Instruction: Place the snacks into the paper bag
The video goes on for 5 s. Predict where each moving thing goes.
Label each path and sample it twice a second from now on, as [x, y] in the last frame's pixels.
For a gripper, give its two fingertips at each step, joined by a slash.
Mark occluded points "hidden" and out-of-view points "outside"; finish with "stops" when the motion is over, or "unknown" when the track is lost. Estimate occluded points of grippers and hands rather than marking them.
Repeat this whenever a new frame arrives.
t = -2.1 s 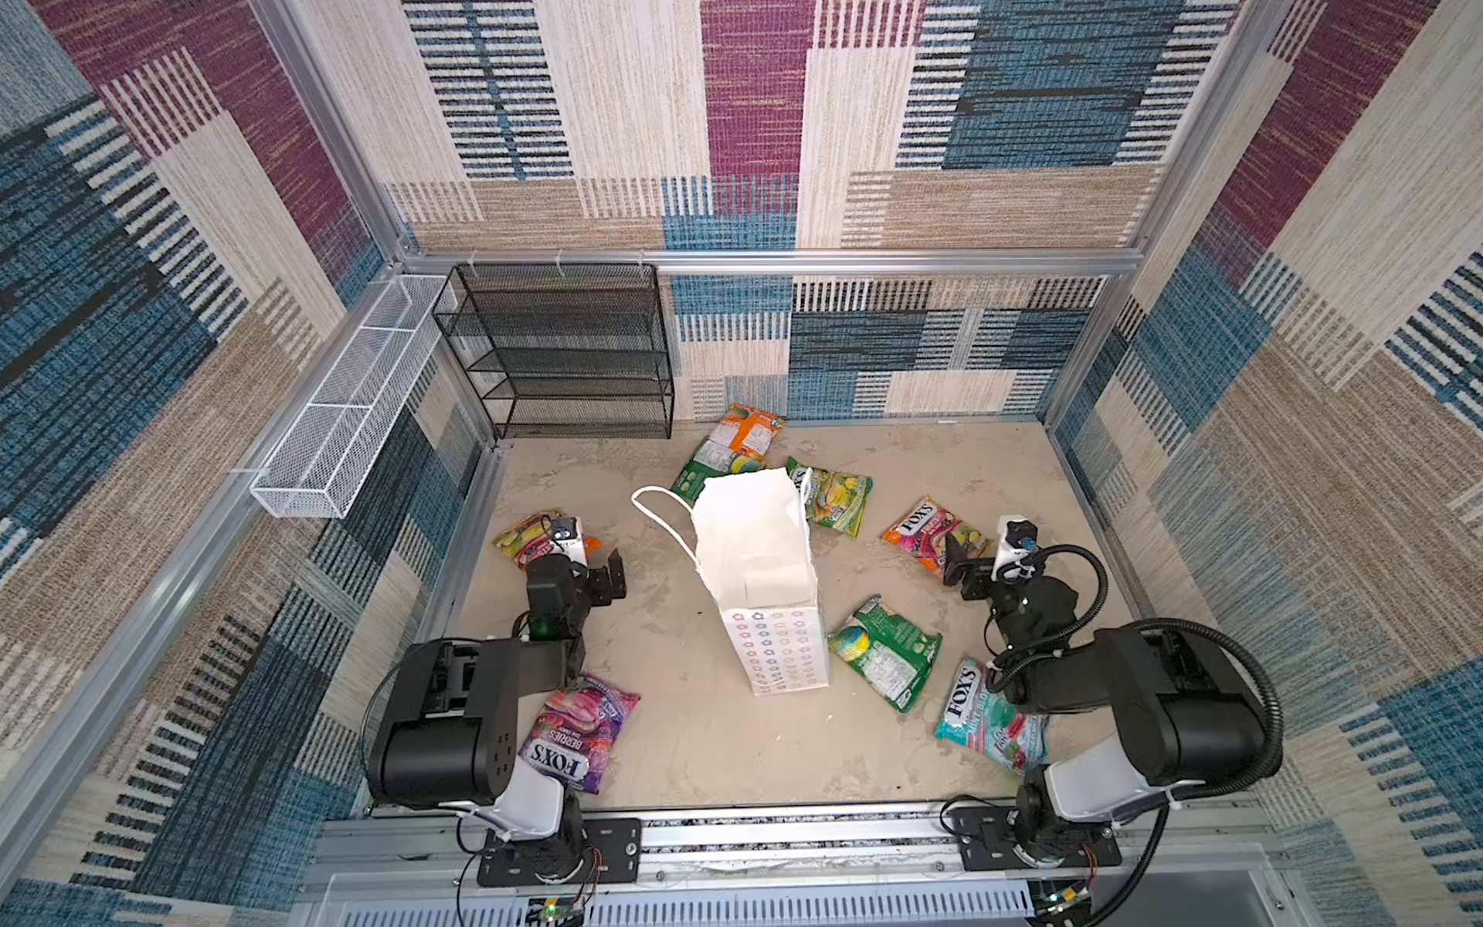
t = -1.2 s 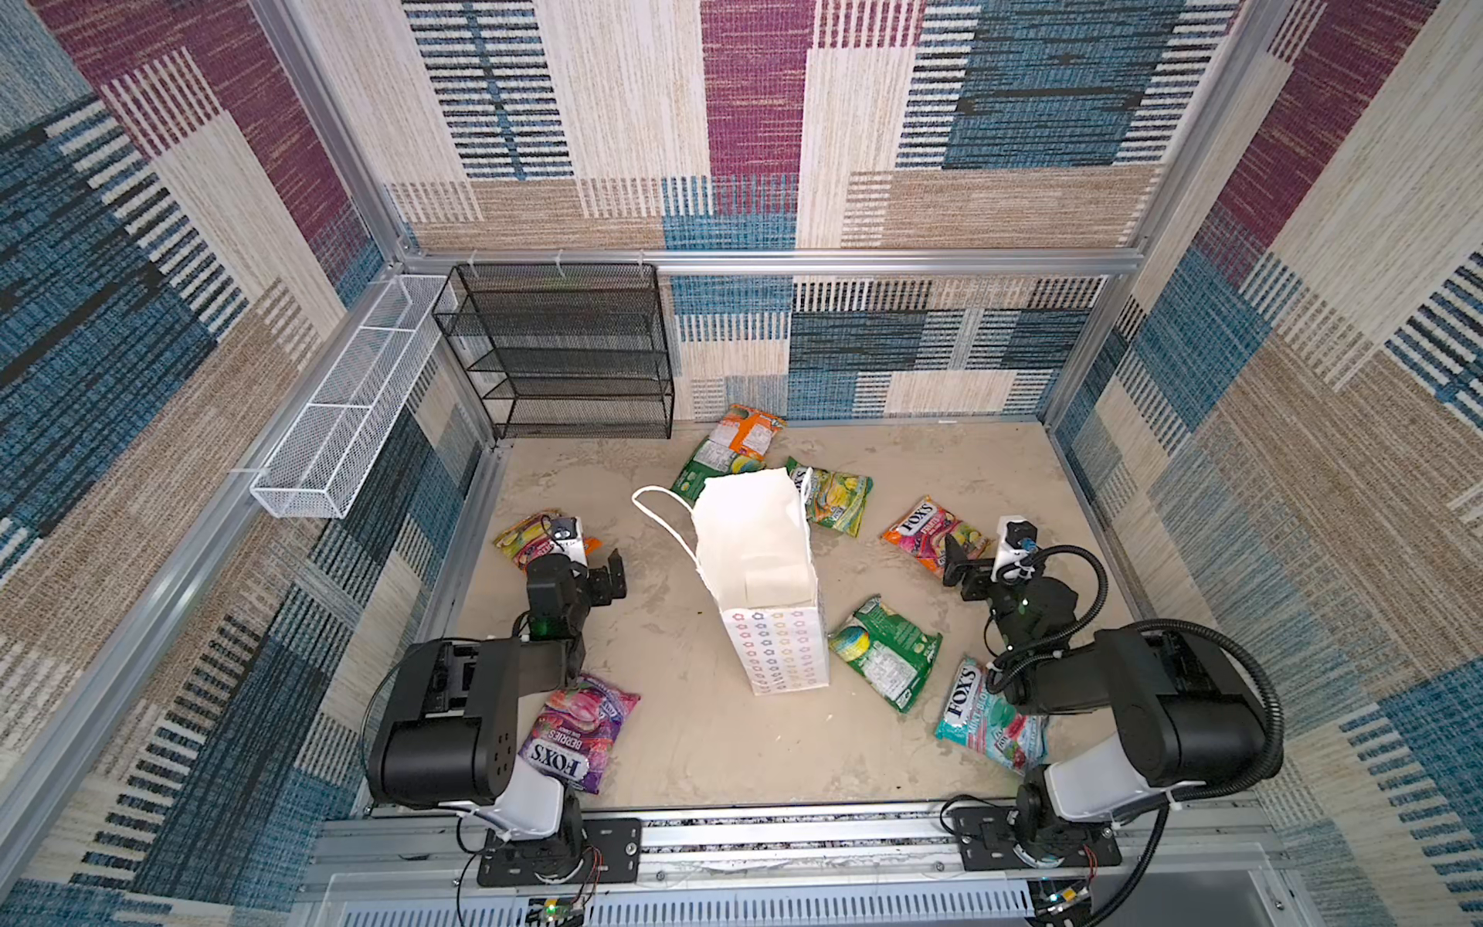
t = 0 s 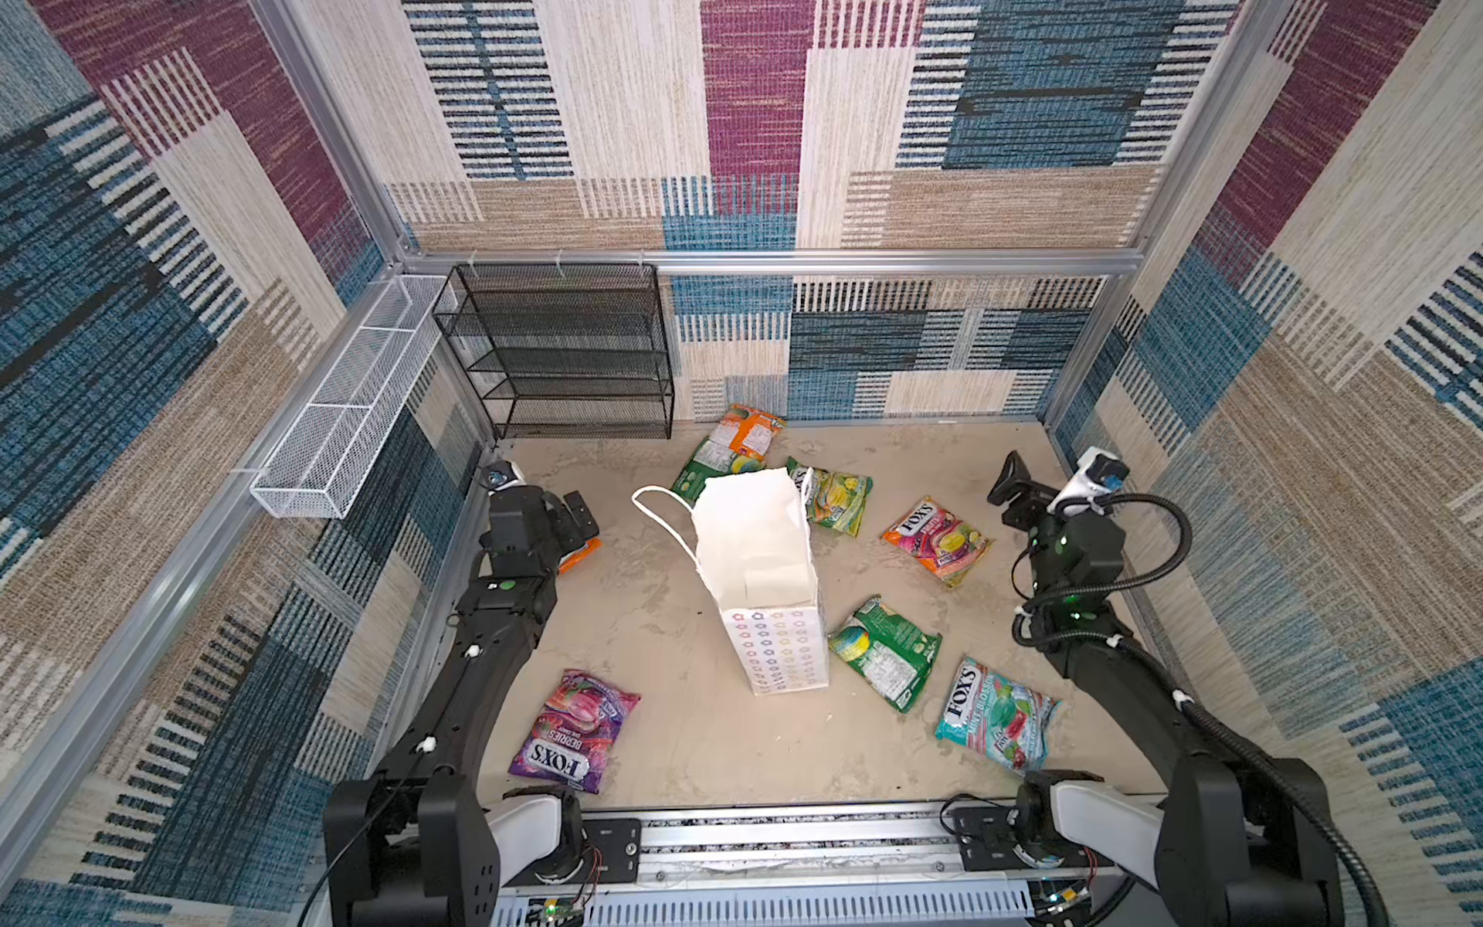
purple Fox's candy packet: [577, 730] [577, 730] [577, 730] [577, 735] [577, 746] [575, 697] [574, 649] [562, 573] [629, 473] [695, 442] [726, 490]
robot's left gripper: [518, 527]/[576, 500] [537, 670]/[589, 619] [561, 738]/[606, 679] [568, 761]/[610, 701] [572, 771]/[611, 709] [579, 761]/[604, 720] [586, 723]/[597, 703] [561, 591]/[574, 575] [571, 456]/[586, 442] [713, 463]/[730, 455] [719, 510]/[737, 503]
robot's right gripper: [1014, 454]/[1073, 477] [981, 424]/[1026, 455] [845, 475]/[897, 478] [790, 555]/[847, 540] [801, 562]/[839, 555] [814, 557]/[828, 555] [813, 551]/[816, 550] [802, 541]/[804, 541] [787, 532]/[788, 532] stops

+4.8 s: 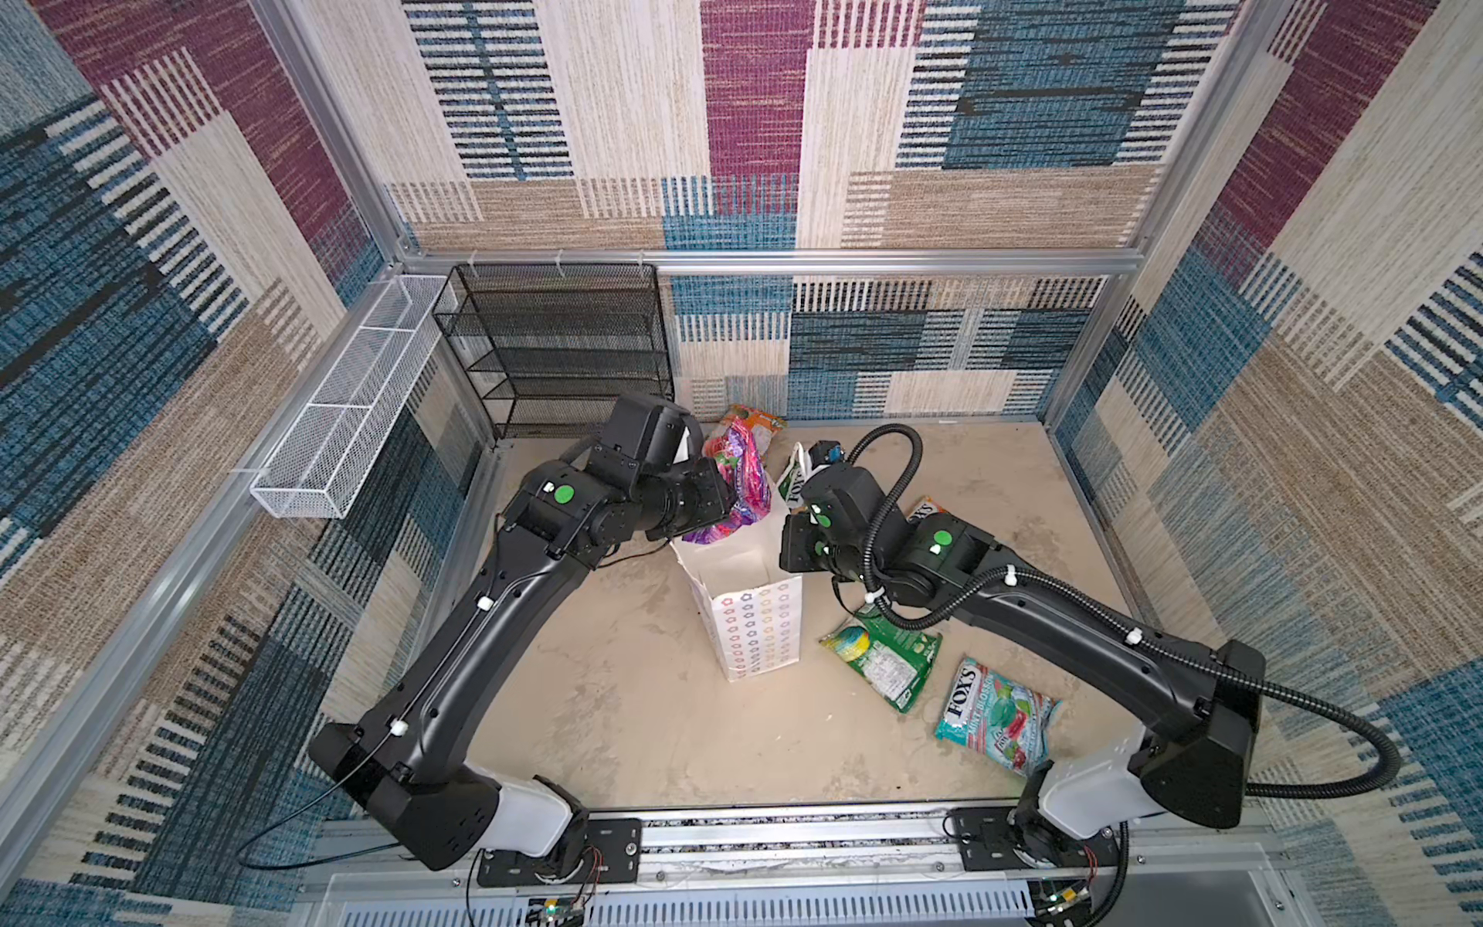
purple Fox's candy packet: [725, 480] [728, 504] [732, 531] [736, 561] [739, 579] stops
robot's left gripper: [718, 502]/[736, 495] [723, 520]/[741, 513] [722, 535]/[741, 529] [716, 535]/[745, 528] [705, 480]/[768, 461] [575, 463]/[650, 443] [503, 568]/[570, 530] [516, 591]/[562, 545] [517, 570]/[558, 530] [523, 562]/[562, 526] [534, 567]/[564, 540]

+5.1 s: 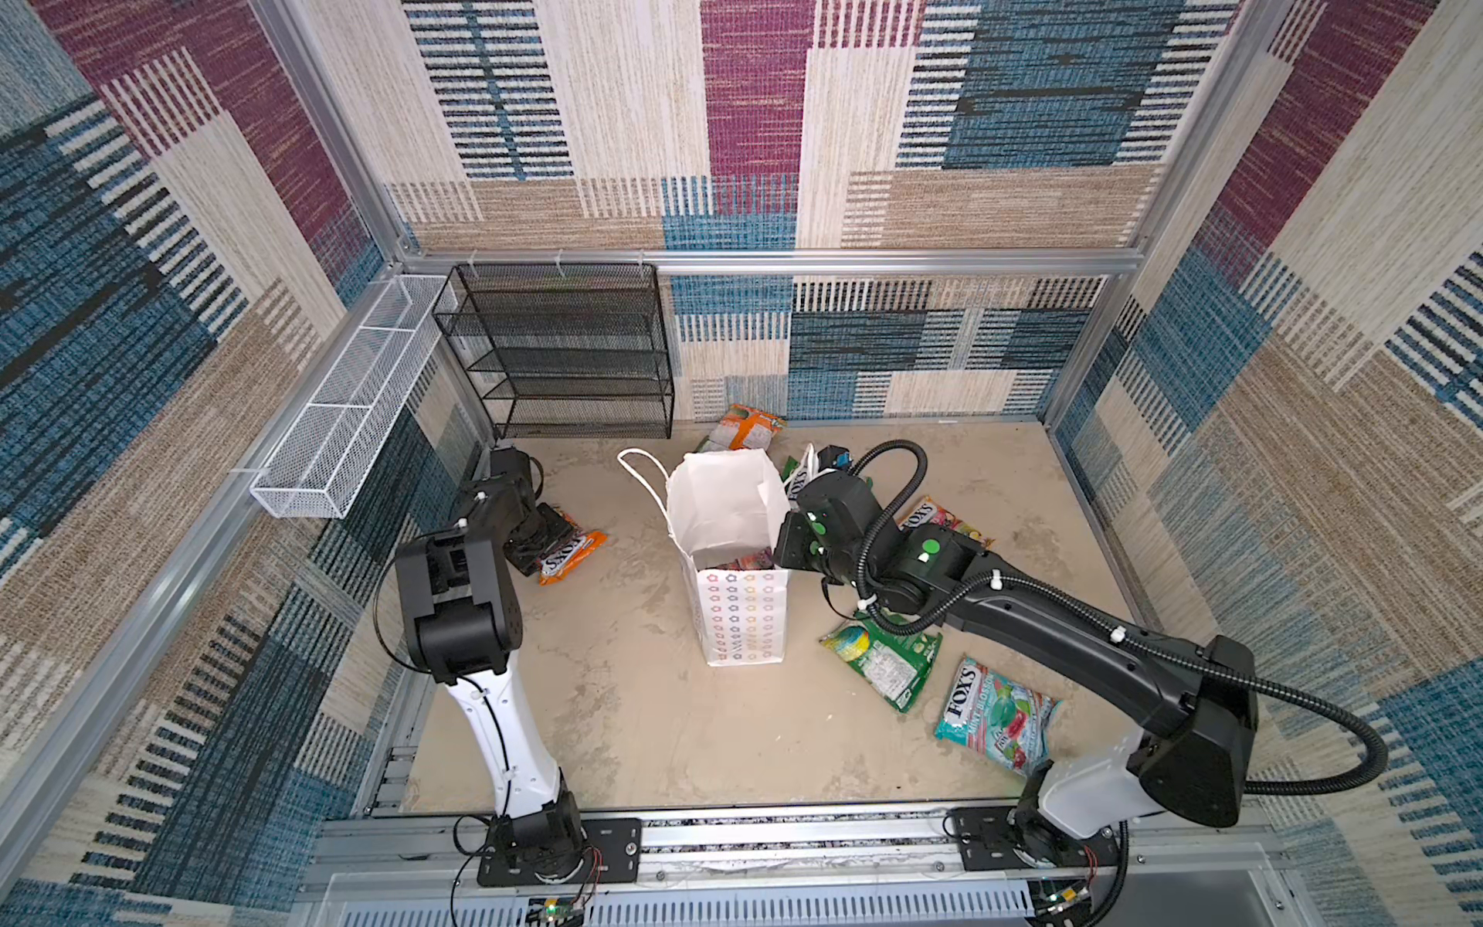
orange Fox's candy packet: [556, 545] [575, 556] [584, 547] [540, 514] [602, 538] [660, 635] [646, 644] [646, 644] [646, 644] [645, 635] [629, 610]
robot's left gripper: [541, 568]/[567, 543] [568, 575]/[579, 561] [573, 561]/[579, 552] [527, 530]/[534, 520] [544, 455]/[553, 446] [567, 558]/[608, 528] [611, 659]/[662, 621] [617, 650]/[668, 613] [623, 651]/[663, 619] [634, 642]/[645, 632] [620, 612]/[628, 605]

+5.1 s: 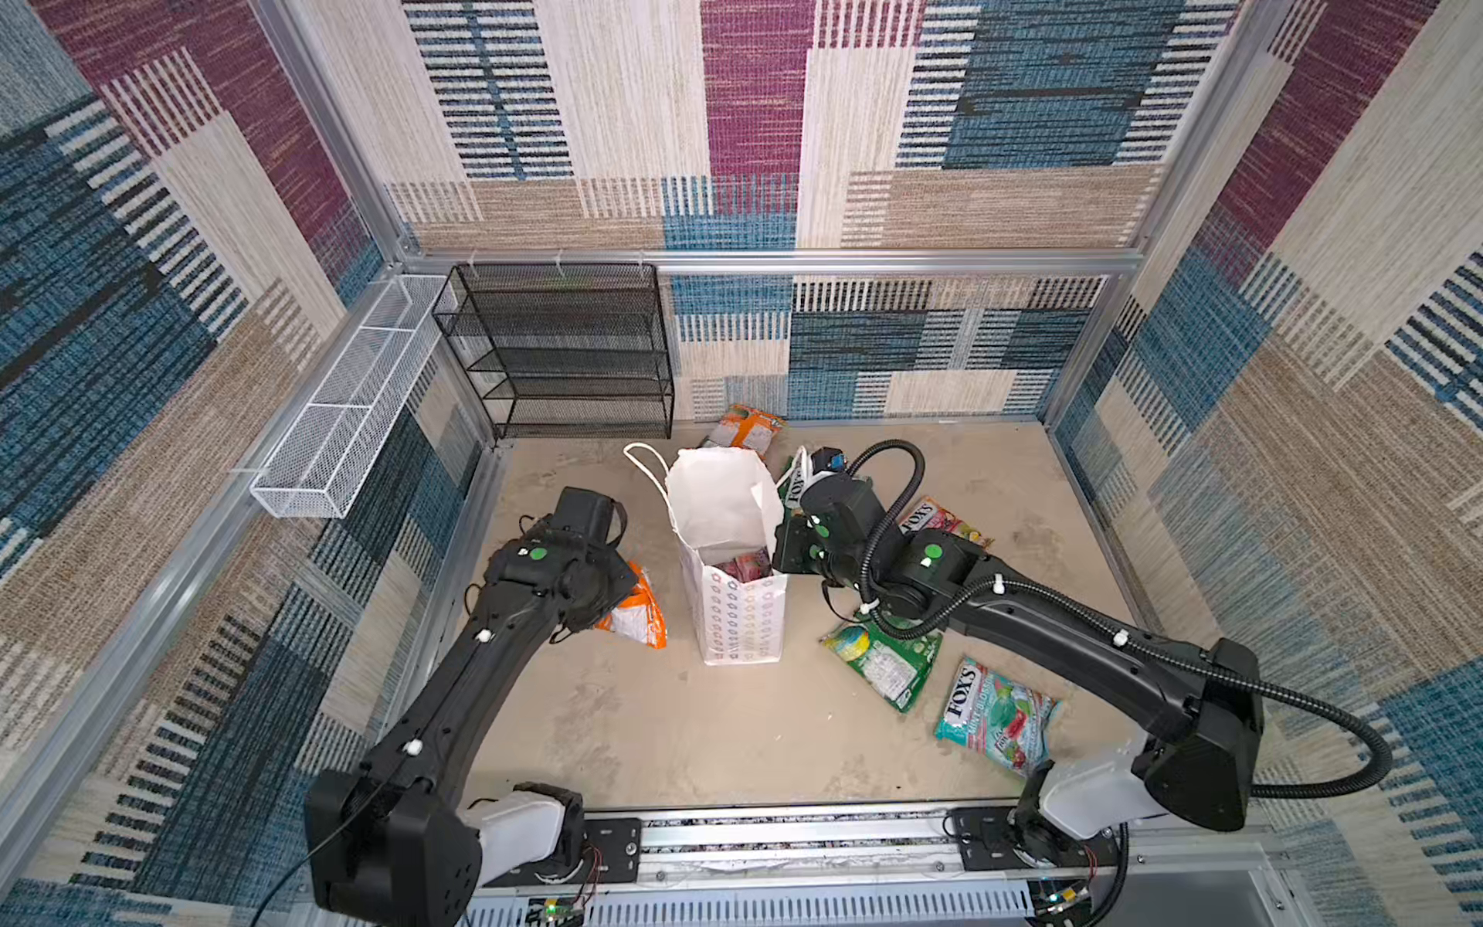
orange Fox's candy packet: [626, 605] [593, 496] [647, 410] [695, 430] [723, 495] [736, 536] [742, 546] [742, 555] [737, 565] [739, 573] [741, 581]
robot's left gripper: [608, 597]/[616, 590] [558, 492]/[569, 485] [629, 399]/[640, 395] [720, 401]/[732, 400] [729, 473]/[740, 473] [725, 523]/[736, 525] [734, 534]/[745, 535] [745, 540]/[756, 543] [728, 545]/[742, 548] [694, 509]/[764, 521] [614, 550]/[692, 538]

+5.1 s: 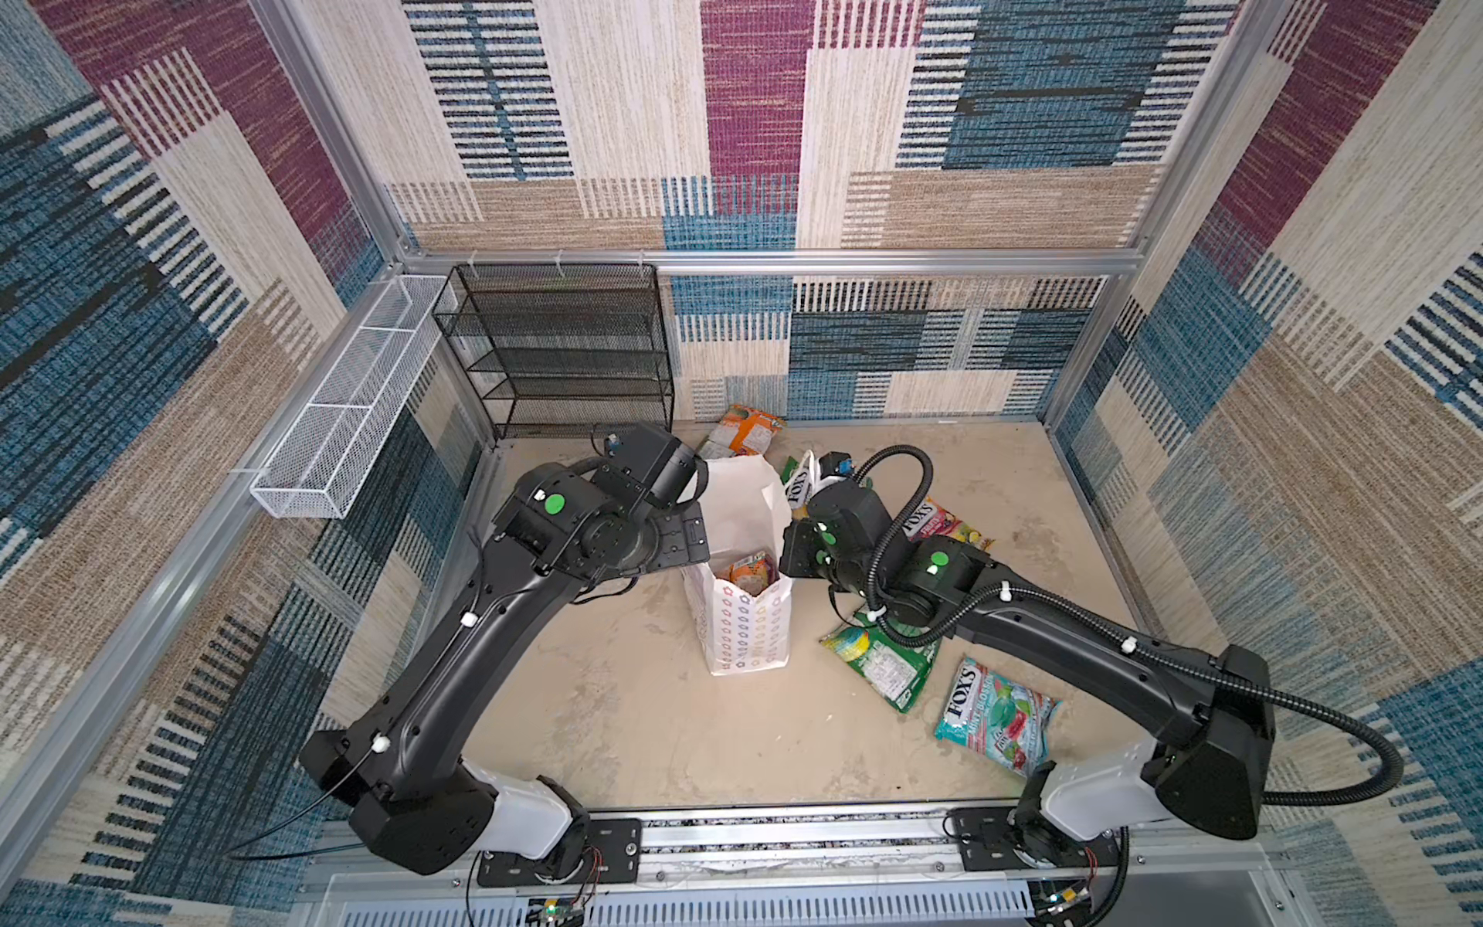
white paper bag: [739, 563] [739, 563] [739, 563] [711, 540] [690, 542] stops
orange Fox's candy packet: [741, 582] [741, 582] [741, 582] [714, 563] [695, 565] stops
robot's left gripper: [617, 555]/[693, 539] [659, 546]/[707, 528] [682, 536]/[683, 535] [663, 508]/[666, 508] [643, 511]/[645, 510] [650, 513]/[652, 512] [652, 517]/[654, 516] [651, 527]/[653, 526] stops
robot's right gripper: [785, 533]/[786, 534] [787, 534]/[788, 534] [785, 533]/[787, 533] [754, 517]/[756, 517] [713, 517]/[733, 518] [706, 460]/[766, 462] [841, 453]/[900, 471] [913, 560]/[960, 600] [951, 636]/[981, 687] [958, 668]/[984, 712] [959, 689]/[965, 698]

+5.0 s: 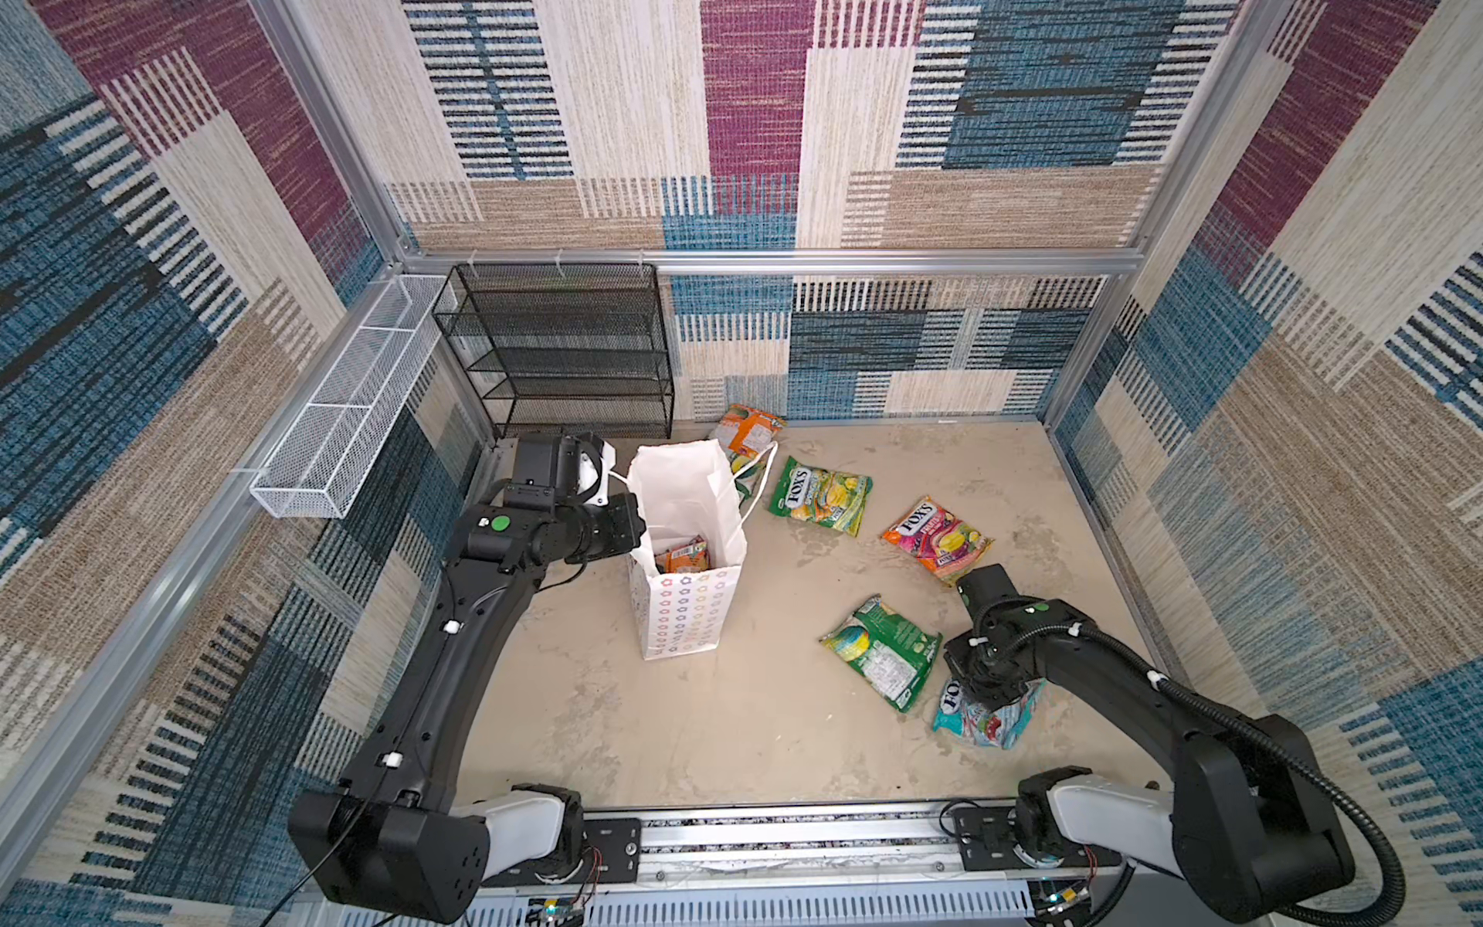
orange Fox's candy packet: [684, 565] [684, 565] [689, 564] [715, 563] [721, 567] [721, 570] hidden hidden hidden hidden hidden
teal Fox's candy packet: [985, 702] [966, 665] [956, 597] [940, 502] [816, 414] [704, 371] [693, 440] [688, 489] [693, 508] [697, 526] [699, 526]
robot's left gripper: [643, 526]/[644, 525] [643, 523]/[645, 523] [649, 522]/[651, 522] [673, 510]/[675, 510] [671, 522]/[673, 521] [667, 522]/[669, 521] stops
robot's right gripper: [959, 689]/[965, 698] [943, 636]/[947, 642] [944, 578]/[948, 584] [933, 494]/[938, 500] [805, 359]/[811, 362] [664, 374]/[671, 375] [662, 464]/[669, 465] [674, 477]/[681, 478] [674, 492]/[681, 492] [667, 490]/[687, 493] [638, 452]/[685, 456]

